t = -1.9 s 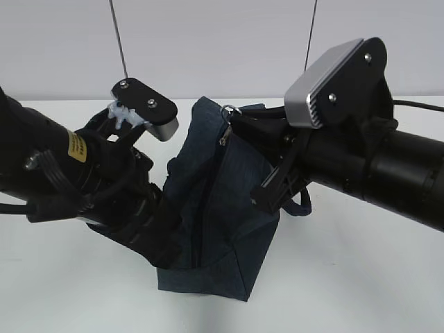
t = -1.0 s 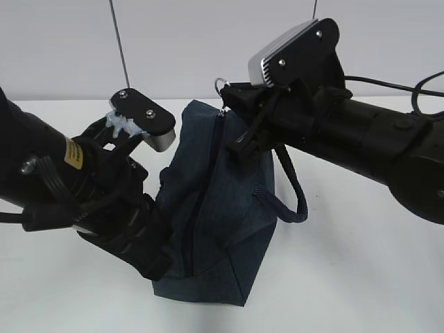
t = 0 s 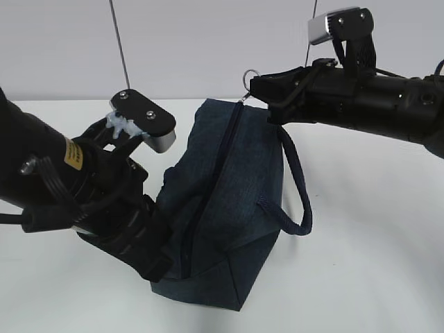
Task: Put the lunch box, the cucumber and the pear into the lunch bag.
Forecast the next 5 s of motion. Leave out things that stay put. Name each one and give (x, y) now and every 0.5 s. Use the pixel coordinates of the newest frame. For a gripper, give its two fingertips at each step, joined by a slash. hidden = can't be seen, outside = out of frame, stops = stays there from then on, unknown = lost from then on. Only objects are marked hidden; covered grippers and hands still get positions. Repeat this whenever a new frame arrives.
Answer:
robot's left gripper: (168, 241)/(168, 241) (167, 241)/(167, 242) (167, 242)/(167, 242) (166, 242)/(166, 243) (160, 214)/(177, 232) (177, 114)/(202, 127) (217, 90)/(242, 99) (208, 93)/(227, 98) (214, 101)/(231, 104) (220, 108)/(230, 110) (225, 110)/(227, 110)
robot's right gripper: (258, 85)/(258, 85) (261, 89)/(261, 89) (268, 97)/(268, 97) (274, 100)/(274, 100) (269, 101)/(269, 101) stops

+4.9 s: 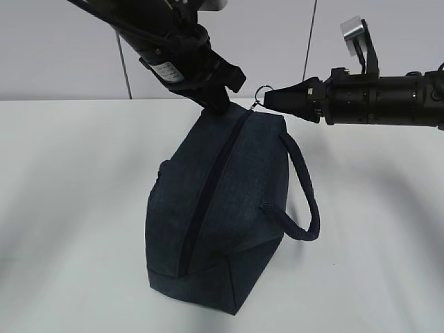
dark blue lunch bag: (221, 207) (221, 207) (222, 207) (222, 207) (221, 207) (221, 206) (221, 206) (221, 204) (221, 200) (221, 197) (224, 190)
robot's left gripper: (224, 109)/(227, 110) (225, 110)/(227, 110) (227, 109)/(228, 109) (228, 110)/(229, 110) (226, 107)/(227, 107) (226, 108)/(227, 108) (227, 108)/(228, 109) (229, 106)/(230, 106) (229, 95)/(230, 95) (232, 90)/(232, 90) (231, 58)/(231, 58)
robot's right gripper: (269, 100)/(269, 100) (268, 99)/(268, 99) (268, 99)/(268, 99) (270, 92)/(270, 92) (266, 110)/(266, 110) (265, 112)/(265, 112) (276, 103)/(276, 103) (282, 104)/(282, 104) (283, 115)/(283, 115) (284, 124)/(284, 124) (298, 139)/(298, 139)

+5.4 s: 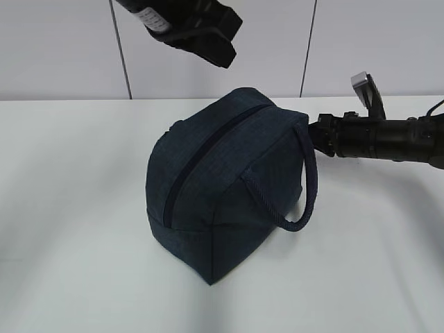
robot's left gripper: (231, 63)/(231, 63) (231, 65)/(235, 66) (195, 62)/(211, 70) (144, 80)/(161, 85) (111, 97)/(129, 103) (109, 99)/(127, 105) (112, 100)/(131, 106) (113, 100)/(132, 106) (113, 100)/(132, 106) (118, 102)/(136, 107) (120, 101)/(138, 106)
robot's right gripper: (295, 135)/(295, 135) (287, 130)/(295, 136) (311, 120)/(323, 124) (332, 97)/(348, 102) (335, 56)/(350, 64) (323, 65)/(335, 78) (314, 73)/(323, 89) (316, 81)/(326, 96) (372, 56)/(393, 57) outside outside

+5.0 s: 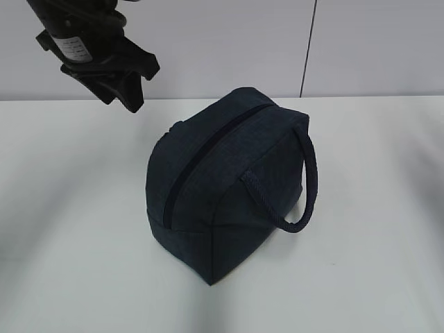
robot's left gripper: (120, 102)/(138, 107) (123, 95)/(141, 100) (97, 67)/(116, 74) (74, 32)/(95, 38) outside/(15, 92) outside stops
robot's right gripper: outside (404, 123)/(426, 115) (367, 102)/(391, 92) (405, 90)/(430, 78) outside outside stops

